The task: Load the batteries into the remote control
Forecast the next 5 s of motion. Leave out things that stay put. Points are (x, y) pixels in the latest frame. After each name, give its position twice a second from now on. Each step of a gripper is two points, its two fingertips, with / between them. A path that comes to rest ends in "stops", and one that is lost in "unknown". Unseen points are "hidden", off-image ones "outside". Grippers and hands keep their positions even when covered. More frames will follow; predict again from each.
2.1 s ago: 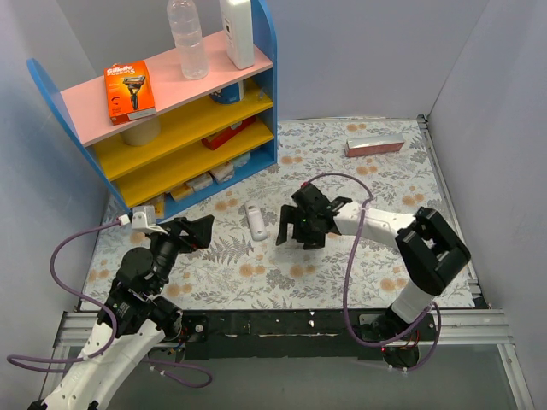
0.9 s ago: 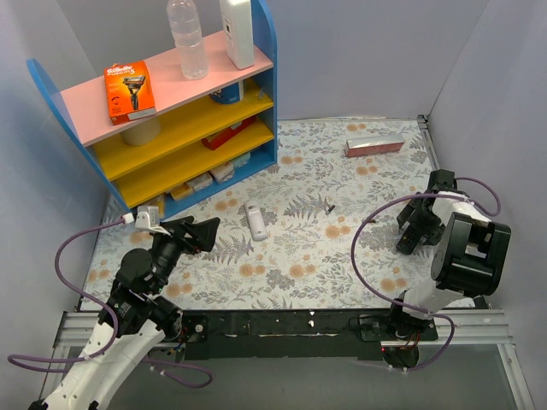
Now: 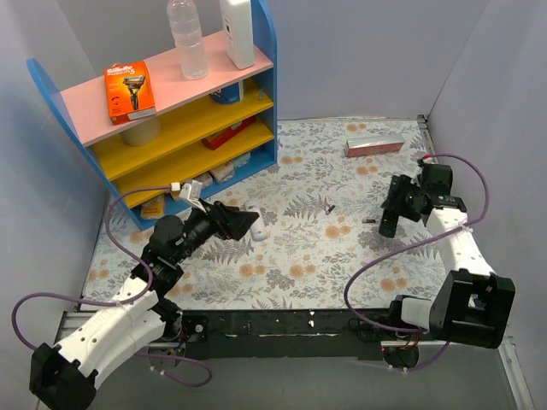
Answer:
black remote control: (393, 208) (314, 206) (288, 212) (282, 210) (278, 207) (269, 208) (264, 208) (265, 203) (261, 203) (259, 207) (256, 207)
black battery cover: hidden hidden hidden hidden (287, 227) (279, 229) (273, 229) (275, 225) (272, 226) (271, 232) (266, 231)
robot's left gripper: (238, 208)/(257, 212) (262, 197)/(276, 202) (274, 190)/(282, 195) (282, 192)/(283, 194) (273, 183)/(280, 180) (257, 193)/(267, 187) (255, 196)/(265, 189) (240, 191)/(257, 181) (258, 192)/(264, 194) (264, 195)/(264, 195) (260, 191)/(262, 191)
robot's right gripper: (384, 205)/(397, 211) (305, 207)/(313, 204) (282, 218)/(284, 212) (276, 224)/(277, 219) (274, 213)/(284, 202) (268, 228)/(284, 215) (272, 234)/(275, 231) (269, 228)/(272, 225) (268, 227)/(269, 224) (268, 232)/(268, 230) (270, 231)/(274, 215)

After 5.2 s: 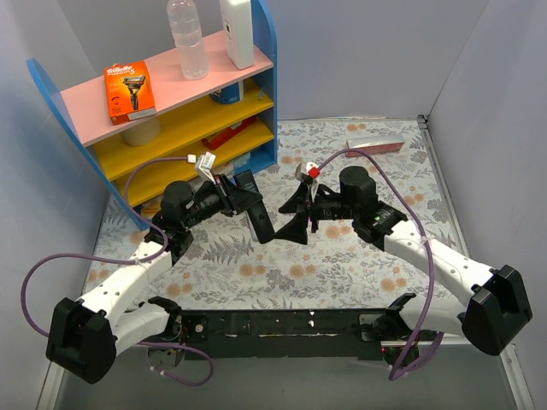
black remote control: (254, 207) (255, 207) (256, 209) (256, 212) (257, 216) (259, 220) (261, 224) (262, 223) (260, 225) (259, 231) (259, 237)
black battery cover: (263, 230) (263, 232) (262, 233) (261, 236) (262, 239) (263, 243) (264, 246) (265, 246) (263, 248) (261, 253) (260, 258)
robot's left gripper: (259, 195)/(262, 195) (260, 196)/(263, 196) (262, 197)/(264, 197) (261, 198)/(264, 198) (261, 213)/(264, 213) (265, 207)/(268, 208) (266, 215)/(269, 215) (268, 213)/(271, 213) (268, 216)/(271, 216) (264, 223)/(268, 224) (264, 227)/(267, 227)
robot's right gripper: (274, 233)/(278, 210) (263, 244)/(263, 215) (260, 244)/(260, 218) (259, 239)/(258, 221) (263, 244)/(263, 238) (277, 269)/(276, 257) (272, 254)/(272, 230) (267, 253)/(266, 232) (266, 253)/(264, 236) (262, 251)/(261, 245) (261, 254)/(261, 249)

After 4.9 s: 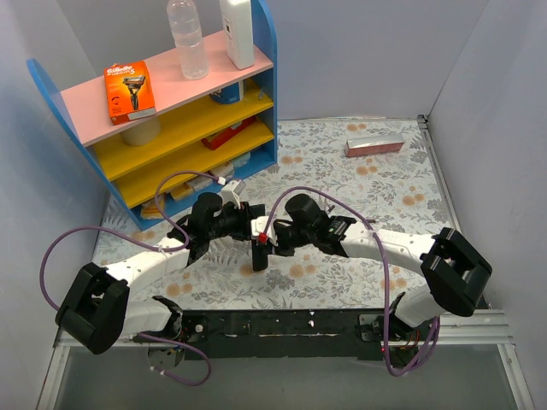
black remote control: (259, 237) (259, 237) (257, 236) (256, 236) (255, 230) (251, 231) (253, 235) (256, 236) (257, 237) (253, 235) (233, 226)
black battery cover: (260, 258) (260, 259) (260, 257) (267, 256) (268, 254) (265, 253) (265, 258) (267, 259) (269, 261) (277, 265) (290, 258)
robot's left gripper: (264, 227)/(267, 227) (263, 227)/(266, 227) (260, 225)/(263, 226) (259, 226)/(262, 226) (257, 220)/(261, 220) (253, 221)/(257, 221) (257, 226)/(261, 227) (265, 227)/(268, 228) (268, 228)/(271, 229) (260, 229)/(264, 230) (231, 215)/(236, 215)
robot's right gripper: (261, 254)/(261, 249) (261, 254)/(261, 250) (262, 254)/(262, 249) (270, 251)/(270, 247) (279, 246)/(281, 242) (279, 252)/(285, 239) (275, 258)/(274, 242) (271, 270)/(267, 260) (269, 267)/(269, 267) (278, 268)/(278, 268) (291, 258)/(291, 258)

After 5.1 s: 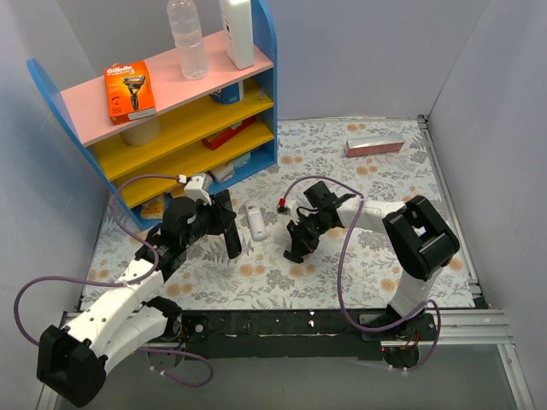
black remote control: (228, 224) (227, 224) (226, 224) (225, 226) (225, 228) (223, 227) (222, 226) (226, 227) (238, 228) (249, 221) (255, 212)
small dark battery: hidden hidden (369, 221) (369, 221) (369, 221) (369, 221) (370, 223) (365, 230) (337, 221) (298, 215) (273, 223)
robot's left gripper: (230, 213)/(234, 213) (228, 212)/(232, 212) (226, 209)/(230, 209) (231, 217)/(234, 218) (226, 216)/(230, 216) (223, 214)/(227, 214) (223, 214)/(227, 215) (226, 214)/(229, 215) (242, 216)/(245, 217) (253, 210)/(255, 210) (258, 198)/(260, 198)
robot's right gripper: (291, 258)/(291, 258) (288, 248)/(292, 242) (306, 214)/(325, 200) (355, 208)/(380, 208) (361, 217)/(376, 206) (363, 221)/(371, 213) (363, 223)/(367, 219) (364, 223)/(364, 223) (340, 211)/(340, 211) (290, 207)/(290, 207) (271, 212)/(271, 212)

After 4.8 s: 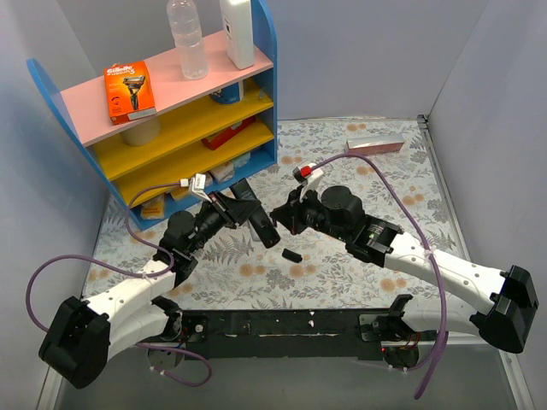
black remote control: (255, 214) (256, 209) (256, 206) (255, 204) (252, 203) (252, 203) (252, 203) (252, 204) (241, 214) (210, 223) (185, 227)
small dark battery: (274, 220) (270, 225) (269, 224) (269, 224) (267, 223) (266, 224) (266, 225) (272, 279) (275, 294) (275, 294) hidden
robot's left gripper: (257, 200)/(259, 200) (259, 195)/(261, 195) (261, 192)/(262, 192) (259, 190)/(261, 190) (257, 189)/(258, 189) (257, 189)/(258, 189) (257, 189)/(258, 189) (258, 190)/(258, 190) (241, 201)/(243, 200) (207, 212)/(210, 211) (179, 215)/(183, 213)
robot's right gripper: (273, 211)/(273, 211) (267, 217)/(267, 217) (267, 216)/(267, 216) (267, 216)/(267, 216) (262, 217)/(263, 217) (259, 219)/(261, 217) (258, 220)/(262, 217) (257, 224)/(262, 219) (276, 239)/(286, 230) (284, 290)/(286, 275) (274, 300)/(271, 289)

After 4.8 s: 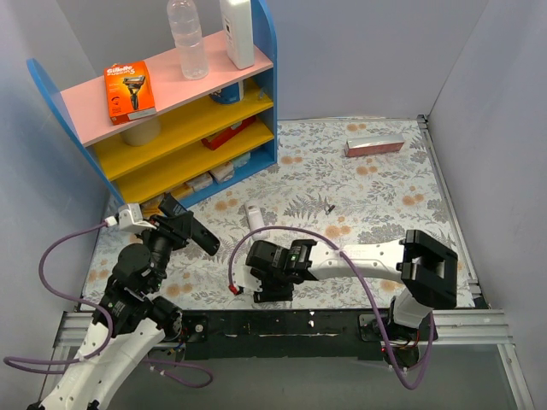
black remote control: (189, 225) (178, 231) (183, 231) (208, 230) (234, 220) (242, 211) (241, 208) stops
small dark battery: hidden hidden hidden hidden (263, 233) (257, 226) stops
robot's left gripper: (186, 212)/(190, 210) (174, 219)/(178, 217) (179, 217)/(183, 215) (205, 217)/(207, 216) (234, 206)/(236, 206) (242, 197)/(243, 197) (242, 193)/(243, 193) stops
robot's right gripper: (277, 299)/(274, 286) (274, 302)/(271, 294) (272, 299)/(271, 297) (275, 276)/(275, 276) (263, 231)/(263, 231) (254, 212)/(254, 212) (254, 215)/(254, 215) stops

